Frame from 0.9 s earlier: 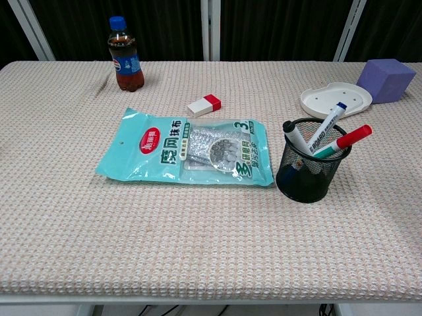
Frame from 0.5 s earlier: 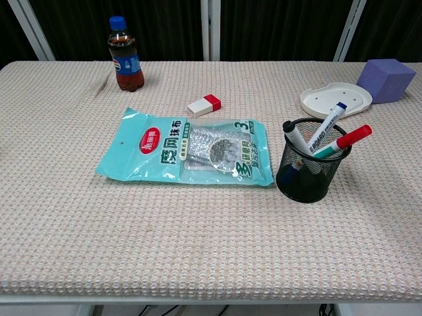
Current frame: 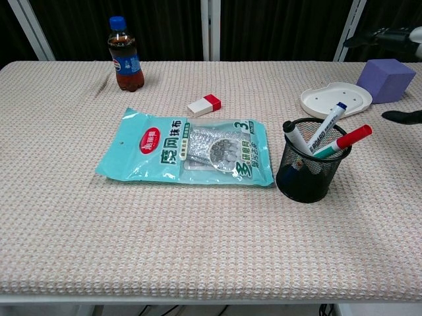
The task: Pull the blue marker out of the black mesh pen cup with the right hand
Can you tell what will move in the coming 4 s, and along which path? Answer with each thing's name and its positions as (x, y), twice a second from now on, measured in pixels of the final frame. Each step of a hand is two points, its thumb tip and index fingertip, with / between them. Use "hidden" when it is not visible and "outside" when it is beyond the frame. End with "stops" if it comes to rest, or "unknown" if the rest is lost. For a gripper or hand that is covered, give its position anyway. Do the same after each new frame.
blue-capped white marker: (315, 140) (315, 140) (315, 140) (315, 139) (324, 125) (359, 94) (393, 94) (385, 116) (385, 175)
right robot hand: (382, 115)/(344, 44) (346, 126)/(318, 91) (342, 122)/(324, 100) (341, 120)/(329, 104) (351, 106)/(343, 93) (365, 88)/(359, 73) (421, 89)/(419, 72) (406, 107)/(401, 95) outside

